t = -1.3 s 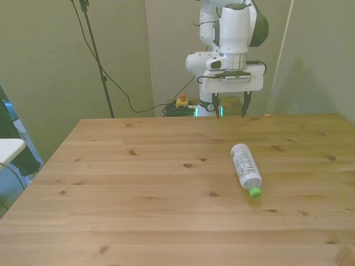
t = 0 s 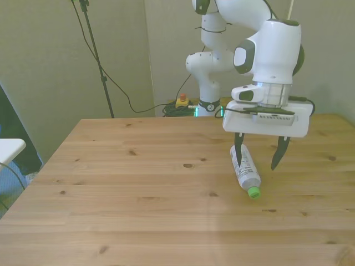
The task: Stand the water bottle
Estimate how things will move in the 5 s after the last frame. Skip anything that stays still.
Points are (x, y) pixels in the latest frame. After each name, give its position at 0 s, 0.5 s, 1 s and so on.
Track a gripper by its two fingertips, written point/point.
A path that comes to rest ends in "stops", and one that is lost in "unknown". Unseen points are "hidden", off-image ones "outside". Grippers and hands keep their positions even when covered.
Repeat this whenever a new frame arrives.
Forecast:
white water bottle with green cap: (246, 169) (246, 169) (246, 169) (247, 168) (239, 165) (225, 160) (211, 155) (196, 178) (194, 199) (191, 205) (193, 204)
gripper: (241, 163)/(271, 166) (237, 189)/(267, 194) (236, 191)/(262, 196) (240, 190)/(254, 193) (243, 185)/(252, 187) (212, 140)/(221, 143) (201, 137)/(210, 140) (183, 151)/(191, 156) (183, 175)/(190, 181) (180, 180)/(188, 186) (184, 176)/(200, 188)

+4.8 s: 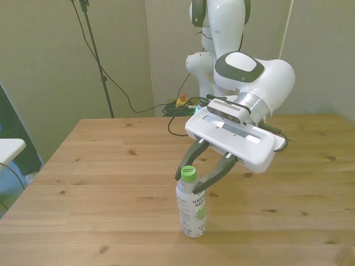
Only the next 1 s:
gripper: (182, 178)/(194, 187) (195, 166)/(217, 179) (213, 134)/(243, 143)

